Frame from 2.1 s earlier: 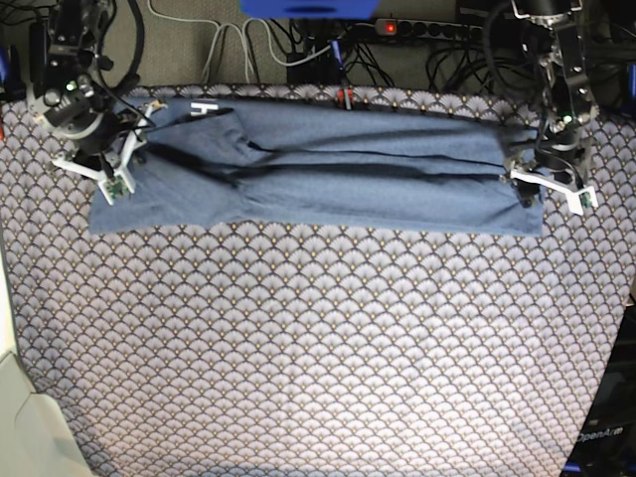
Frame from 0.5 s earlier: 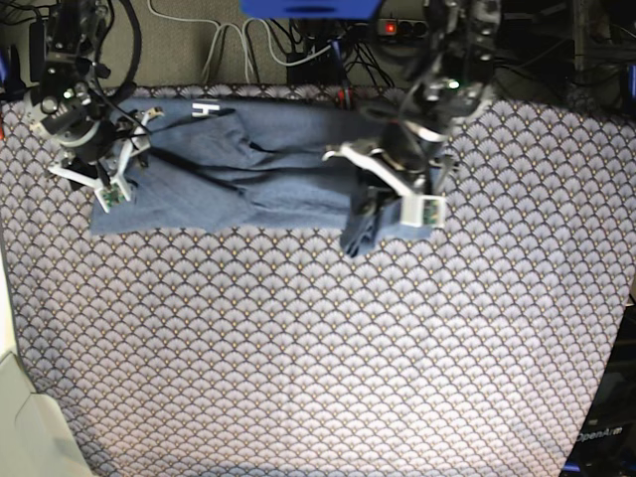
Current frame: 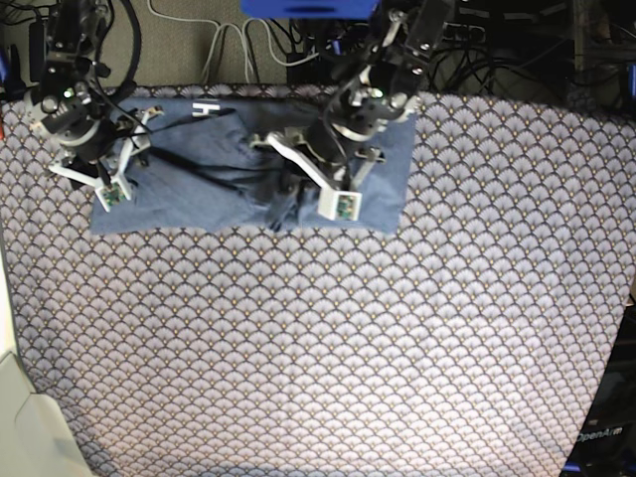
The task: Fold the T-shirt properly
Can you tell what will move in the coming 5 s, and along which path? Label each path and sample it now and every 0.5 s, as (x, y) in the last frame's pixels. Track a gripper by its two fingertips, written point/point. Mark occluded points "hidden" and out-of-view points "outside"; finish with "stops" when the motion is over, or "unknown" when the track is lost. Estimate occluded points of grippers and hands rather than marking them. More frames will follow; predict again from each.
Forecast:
robot's left gripper: (283, 190)/(277, 189) (276, 189)/(250, 184) (293, 218)/(261, 211) (320, 184)/(305, 181) (278, 155)/(265, 148) (294, 185)/(281, 180) (278, 204)/(266, 201) (324, 255)/(311, 254) (382, 205)/(370, 206) stops
robot's right gripper: (144, 164)/(115, 179) (144, 163)/(116, 179) (144, 164)/(116, 179) (145, 164)/(116, 179) (141, 170)/(113, 186) (142, 169)/(114, 185) (142, 168)/(114, 184) (141, 170)/(112, 186) (131, 187)/(102, 200) (114, 185)/(85, 191) (124, 174)/(97, 179)

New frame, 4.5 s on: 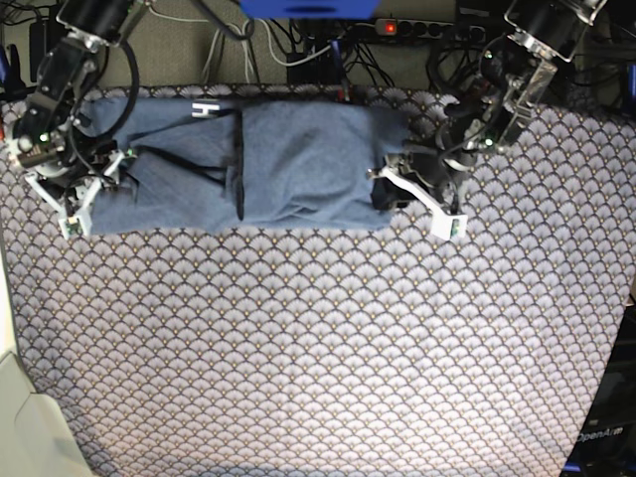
robot's left gripper: (384, 205)/(372, 205) (384, 205)/(372, 205) (384, 204)/(373, 205) (384, 204)/(373, 205) (382, 205)/(370, 205) (385, 206)/(372, 206) (417, 201)/(405, 202) stops
robot's right gripper: (114, 185)/(85, 191) (124, 174)/(97, 179) (126, 170)/(98, 175) (131, 168)/(115, 170) (122, 170)/(117, 171) (140, 189)/(135, 191) (204, 183)/(200, 186) (151, 184)/(147, 186) (139, 174)/(122, 180) (129, 168)/(96, 175) (139, 169)/(105, 175)

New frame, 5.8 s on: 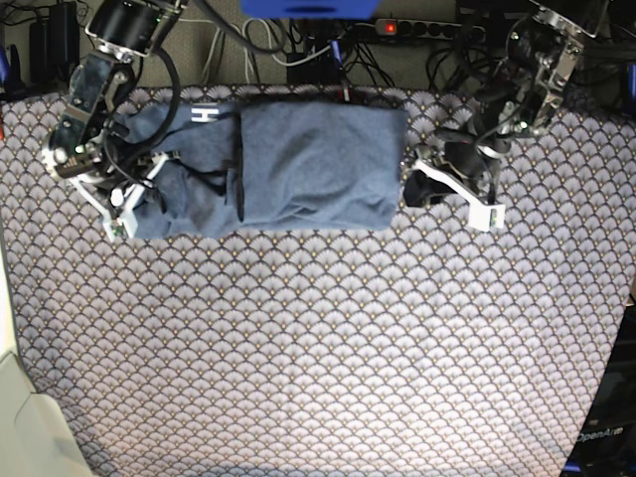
blue T-shirt with white lettering: (258, 168) (256, 171) (284, 171) (302, 170) (319, 169) (326, 169) (326, 168) (326, 167) (327, 164) stops
robot's left gripper: (415, 203)/(403, 204) (414, 204)/(402, 205) (422, 206)/(410, 206) (463, 198)/(451, 200) (463, 194)/(451, 196) (462, 191)/(450, 192) (476, 176)/(464, 177) (523, 165)/(513, 168) (523, 166)/(512, 169) (523, 166)/(512, 169) (491, 186)/(480, 188)
robot's right gripper: (153, 180)/(142, 182) (129, 200)/(124, 202) (222, 192)/(217, 196) (322, 178)/(318, 183) (355, 168)/(351, 174) (377, 159)/(361, 183) (395, 176)/(376, 210) (280, 225)/(278, 227) (343, 146)/(341, 148) (336, 172)/(334, 174) (314, 190)/(312, 192)

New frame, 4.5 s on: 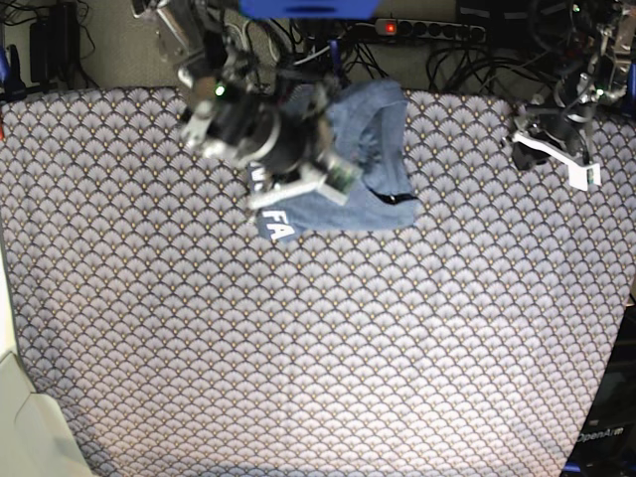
blue T-shirt with white lettering: (328, 161) (328, 161) (328, 161) (322, 161) (318, 171) (320, 186) (320, 186) (319, 187) (311, 199) (307, 222) (305, 231)
robot's left gripper: (523, 166)/(512, 169) (491, 186)/(480, 188) (412, 127)/(411, 127) (386, 129)/(386, 129) (373, 159)/(373, 159) (410, 244)/(410, 244) (406, 132)/(405, 132) (387, 130)/(386, 130) (372, 189)/(372, 189) (369, 242)/(369, 242) (354, 266)/(354, 266)
robot's right gripper: (336, 172)/(334, 174) (314, 190)/(312, 192) (209, 236)/(207, 237) (206, 223)/(204, 224) (203, 218)/(201, 220) (198, 217)/(196, 219) (196, 220)/(194, 221) (197, 218)/(195, 219) (196, 217)/(194, 219) (182, 220)/(181, 221) (227, 193)/(225, 194)

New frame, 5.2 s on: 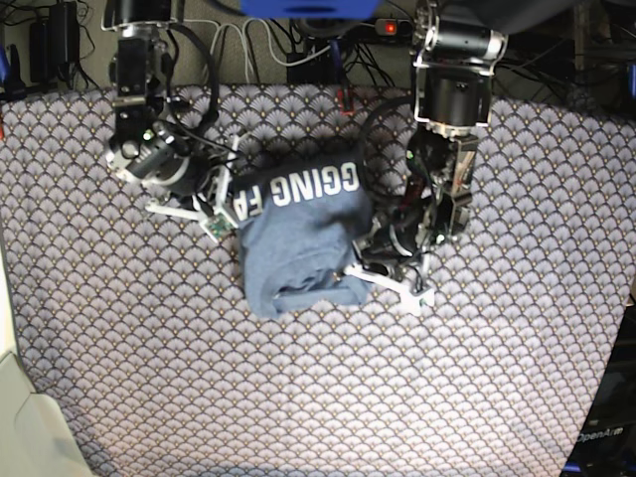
robot's left gripper: (354, 272)/(354, 272) (343, 285)/(342, 285) (344, 291)/(344, 292) (330, 301)/(330, 301) (421, 291)/(421, 292) (483, 228)/(482, 228) (494, 213)/(494, 213) (502, 208)/(502, 208) (503, 116)/(503, 116) (488, 53)/(488, 53) outside
robot's right gripper: (231, 193)/(229, 194) (247, 155)/(245, 157) (227, 154)/(226, 155) (206, 166)/(204, 168) (220, 204)/(218, 206) (301, 212)/(300, 214) (290, 195)/(288, 196) (260, 209)/(258, 211) (187, 127)/(185, 128) (168, 43)/(166, 44) outside

